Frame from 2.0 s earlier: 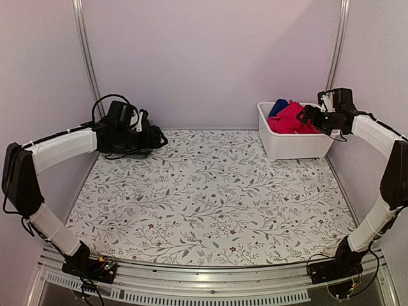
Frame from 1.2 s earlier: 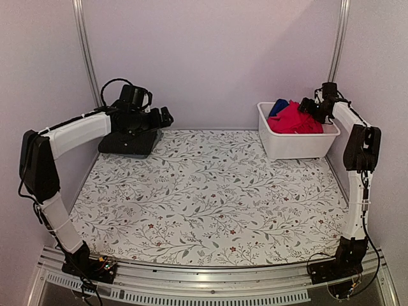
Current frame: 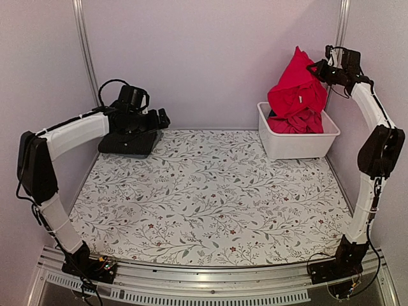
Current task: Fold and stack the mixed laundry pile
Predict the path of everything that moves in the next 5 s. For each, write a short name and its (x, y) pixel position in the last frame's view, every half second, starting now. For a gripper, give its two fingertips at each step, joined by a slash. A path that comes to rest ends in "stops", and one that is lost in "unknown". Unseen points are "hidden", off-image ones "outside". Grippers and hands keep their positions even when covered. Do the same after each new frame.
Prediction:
red t-shirt: (297, 89) (269, 117) (237, 154) (205, 190) (200, 196) (199, 196) (197, 197) (191, 192) (189, 151) (193, 170) (196, 188)
robot's left gripper: (148, 129)/(169, 122) (142, 125)/(162, 116) (126, 141)/(143, 129) (136, 157)/(153, 148) (173, 178)/(191, 179) (173, 187)/(180, 188) (160, 193)/(160, 193) (153, 174)/(153, 174) (150, 92)/(150, 92) (209, 83)/(209, 83) (220, 121)/(220, 121)
robot's right gripper: (307, 67)/(308, 68) (265, 55)/(266, 55) (197, 145)/(197, 146) (191, 171)/(207, 170) (208, 187)/(223, 186) (207, 188)/(221, 189) (187, 186)/(203, 183) (202, 175)/(202, 175) (212, 107)/(212, 107) (229, 138)/(242, 143) (233, 139)/(244, 136)

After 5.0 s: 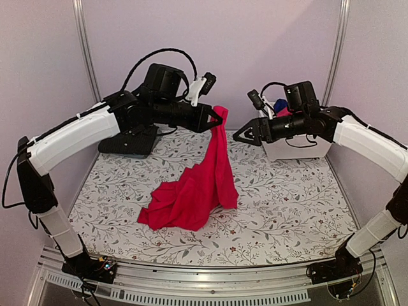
red t-shirt: (196, 188) (196, 188) (198, 187) (209, 189) (210, 193) (212, 192) (210, 181) (201, 141) (193, 134) (187, 119) (195, 73)
robot's left gripper: (220, 121)/(220, 121) (218, 119)/(218, 119) (200, 118)/(208, 117) (151, 181)/(165, 178) (134, 210)/(147, 208) (138, 221)/(147, 220) (148, 215)/(148, 215) (116, 99)/(116, 99) (81, 51)/(81, 51) (106, 64)/(106, 64) (110, 42)/(110, 42)
robot's right gripper: (233, 139)/(244, 136) (215, 149)/(224, 146) (226, 148)/(226, 148) (259, 159)/(259, 159) (266, 155)/(266, 155) (266, 154)/(266, 154) (266, 151)/(266, 151) (277, 83)/(277, 83) (284, 52)/(284, 52) (276, 57)/(276, 57) (279, 32)/(279, 32)

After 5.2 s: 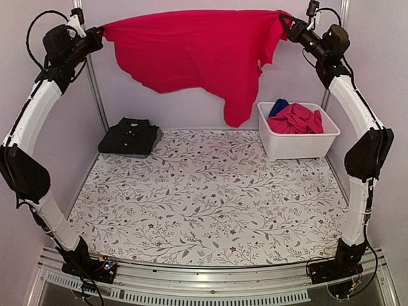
red t-shirt: (199, 54) (198, 93) (198, 132) (197, 148) (196, 167) (197, 178) (197, 180) (196, 184) (193, 193) stops
robot's left gripper: (102, 31)/(102, 31) (123, 146)/(123, 146) (122, 148)/(122, 148) (118, 158)/(118, 158) (116, 195)/(116, 195) (98, 211)/(112, 203) (121, 187)/(131, 182) (134, 200)/(140, 196) (123, 211)/(130, 206) (112, 211)/(121, 204) (108, 219)/(116, 212)
robot's right gripper: (281, 18)/(281, 18) (262, 124)/(262, 124) (258, 128)/(258, 128) (259, 137)/(259, 137) (267, 175)/(267, 175) (263, 216)/(278, 218) (255, 179)/(267, 182) (250, 193)/(261, 194) (246, 215)/(259, 216) (264, 224)/(275, 224) (268, 230)/(278, 231)

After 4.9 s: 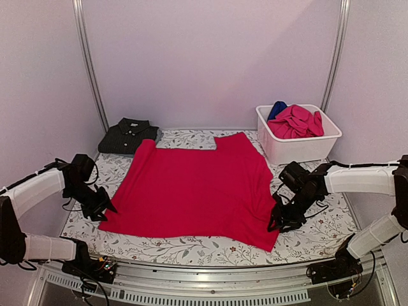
red t-shirt: (193, 193) (193, 193) (193, 192) (193, 192) (194, 191) (194, 187) (196, 180) stops
robot's left gripper: (108, 219)/(117, 211) (107, 222)/(116, 214) (98, 230)/(108, 220) (100, 233)/(108, 226) (104, 230)/(105, 230) (101, 217)/(101, 217) (104, 194)/(104, 194) (110, 197)/(110, 197) (114, 191)/(114, 191) (115, 191)/(115, 191) (117, 191)/(119, 189)
robot's right gripper: (268, 230)/(279, 231) (269, 225)/(269, 225) (264, 211)/(264, 211) (264, 209)/(264, 209) (265, 206)/(265, 206) (263, 190)/(263, 190) (260, 158)/(260, 158) (259, 158)/(259, 158) (260, 160)/(260, 160) (265, 165)/(265, 165) (261, 162)/(269, 161)

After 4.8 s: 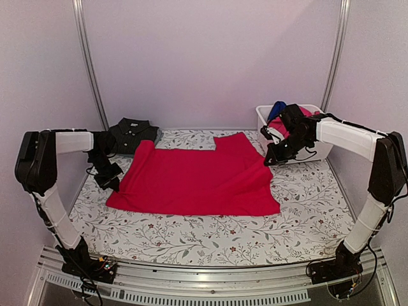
red t-shirt: (196, 180) (196, 180) (196, 180) (196, 180) (196, 181) (196, 182) (196, 182) (196, 190) (195, 197) stops
robot's left gripper: (118, 191)/(118, 191) (109, 192)/(118, 185) (106, 206)/(115, 199) (106, 204)/(115, 197) (106, 204)/(115, 197) (106, 208)/(114, 202) (109, 208)/(109, 208) (103, 215)/(103, 215) (100, 229)/(105, 224) (113, 179)/(123, 170) (128, 196)/(135, 190)
robot's right gripper: (266, 164)/(266, 164) (268, 185)/(277, 186) (267, 199)/(275, 201) (268, 202)/(277, 204) (273, 205)/(273, 205) (278, 214)/(278, 214) (278, 215)/(278, 215) (283, 224)/(284, 224) (280, 233)/(290, 236) (265, 185)/(274, 187) (257, 191)/(266, 192)

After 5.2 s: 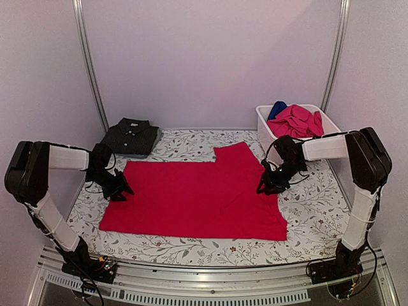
red t-shirt: (195, 198) (193, 206) (193, 206) (193, 206) (193, 206) (193, 206) (193, 206) (193, 206) (193, 203) (193, 196) (193, 196)
robot's left gripper: (126, 200)/(133, 195) (116, 212)/(125, 205) (117, 172)/(128, 163) (115, 165)/(126, 157) (111, 167)/(123, 161) (114, 172)/(121, 168) (120, 171)/(125, 170) (121, 172)/(125, 171) (124, 168)/(124, 168) (124, 155)/(124, 155) (120, 159)/(120, 159)
robot's right gripper: (258, 194)/(266, 195) (258, 204)/(267, 206) (244, 154)/(253, 155) (250, 166)/(258, 165) (250, 165)/(252, 165) (252, 165)/(252, 165) (252, 165)/(252, 165) (252, 165)/(252, 165) (249, 154)/(249, 154) (250, 144)/(250, 144) (249, 153)/(249, 153)

